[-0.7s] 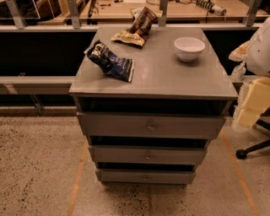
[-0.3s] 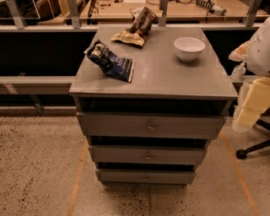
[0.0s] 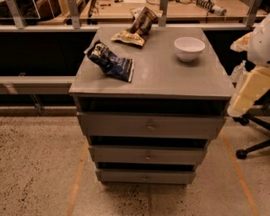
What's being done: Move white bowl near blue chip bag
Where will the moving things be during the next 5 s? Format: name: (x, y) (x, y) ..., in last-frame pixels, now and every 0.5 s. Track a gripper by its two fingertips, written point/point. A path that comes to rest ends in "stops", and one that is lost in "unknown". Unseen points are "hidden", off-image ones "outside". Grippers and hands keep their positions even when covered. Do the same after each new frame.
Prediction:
white bowl: (189, 49) (189, 49) (189, 49) (189, 49) (189, 49) (189, 49) (189, 49) (189, 49) (189, 49) (190, 49) (182, 49)
robot gripper: (232, 113)/(232, 47) (223, 86)/(234, 32) (219, 77)/(233, 27) (212, 72)/(229, 25) (197, 58)/(222, 16) (186, 51)/(216, 19) (181, 52)/(209, 25) (176, 56)/(202, 30) (174, 58)/(193, 37) (174, 58)/(185, 45) (168, 55)/(175, 45)

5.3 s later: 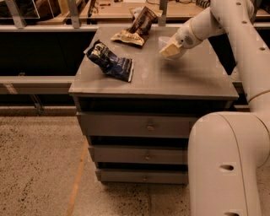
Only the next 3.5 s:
white bowl: (173, 48) (172, 49) (165, 53) (154, 56) (143, 58) (141, 59) stops
robot gripper: (161, 53)/(169, 43) (161, 55)/(168, 44) (154, 59)/(161, 48) (144, 63)/(151, 52) (135, 67)/(141, 54) (133, 69)/(140, 56) (137, 68)/(145, 43) (141, 66)/(151, 30)

